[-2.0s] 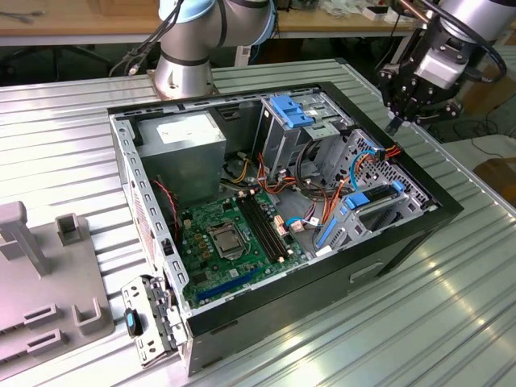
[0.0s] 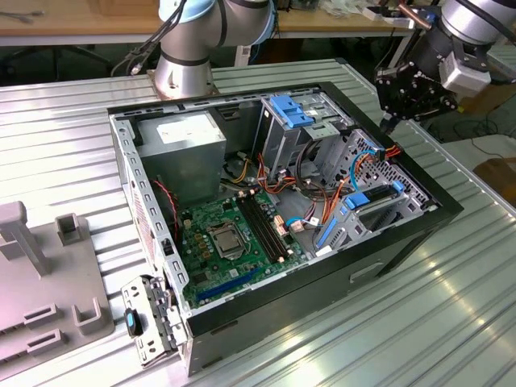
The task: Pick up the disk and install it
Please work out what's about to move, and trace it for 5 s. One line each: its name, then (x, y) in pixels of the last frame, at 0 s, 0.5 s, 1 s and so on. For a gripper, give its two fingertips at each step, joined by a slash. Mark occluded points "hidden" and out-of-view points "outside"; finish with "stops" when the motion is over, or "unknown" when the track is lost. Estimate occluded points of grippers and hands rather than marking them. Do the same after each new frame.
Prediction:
gripper: (385, 125)/(386, 125) (387, 125)/(387, 125) (391, 125)/(391, 125) (399, 131)/(399, 131) (398, 130)/(398, 130) (399, 131)/(399, 131) (400, 132)/(400, 132) (397, 132)/(400, 132) (400, 135)/(406, 133) (399, 136)/(407, 135) (396, 141)/(404, 138)

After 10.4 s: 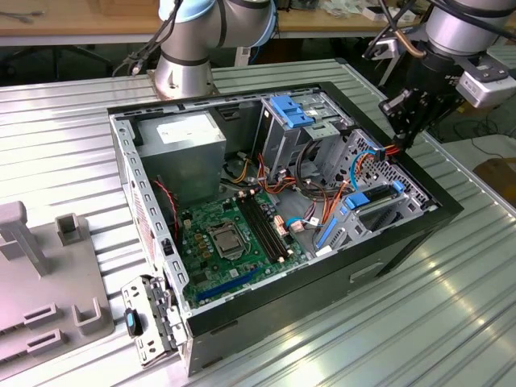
black SATA power connector with red and orange wires: (401, 148) (401, 148) (401, 149) (402, 151) (403, 152) (403, 153) (402, 155) (402, 156) (401, 158) (400, 160) (397, 162)
gripper: (399, 141)/(403, 140) (400, 142)/(404, 141) (401, 143)/(405, 142) (401, 144)/(405, 143) (403, 146)/(407, 145) (402, 147)/(406, 147) (402, 148)/(406, 148) (401, 149)/(405, 149) (400, 150)/(404, 151) stops

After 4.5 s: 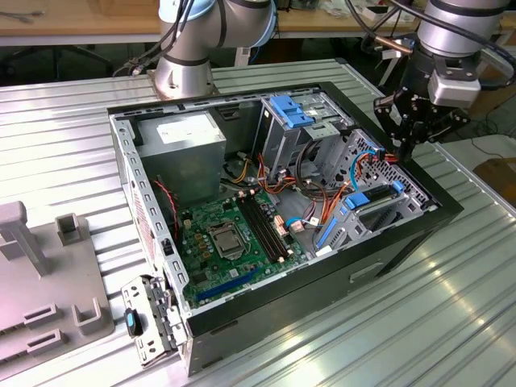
black SATA power connector with red and orange wires: (400, 160) (397, 162) (396, 163) (396, 164) (395, 165) (394, 166) (393, 166) (393, 167) (392, 168) (390, 170) (388, 171)
gripper: (400, 152)/(404, 153) (398, 153)/(402, 154) (396, 155)/(400, 155) (396, 156)/(400, 156) (396, 157)/(400, 158) (395, 158)/(400, 159) (395, 158)/(399, 159) (395, 159)/(399, 161) (395, 161)/(399, 163) (394, 163)/(398, 165) (393, 165)/(396, 167)

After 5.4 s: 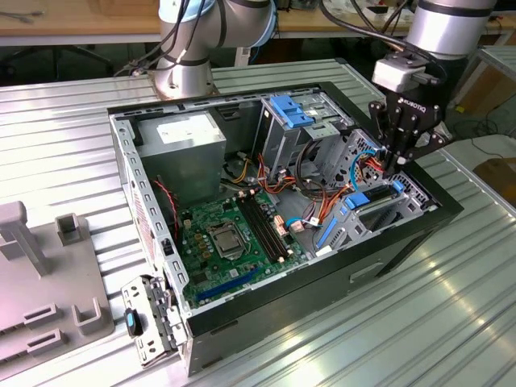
black SATA power connector with red and orange wires: (386, 173) (383, 177) (382, 179) (382, 180) (381, 180) (379, 180) (379, 179) (379, 178) (381, 179) (383, 182) (384, 183)
gripper: (391, 166)/(395, 169) (388, 169)/(391, 171) (387, 172)/(391, 174) (388, 173)/(391, 176) (387, 174)/(391, 177) (385, 173)/(388, 175) (384, 172)/(387, 174) (385, 171)/(387, 174) (387, 173)/(390, 175) stops

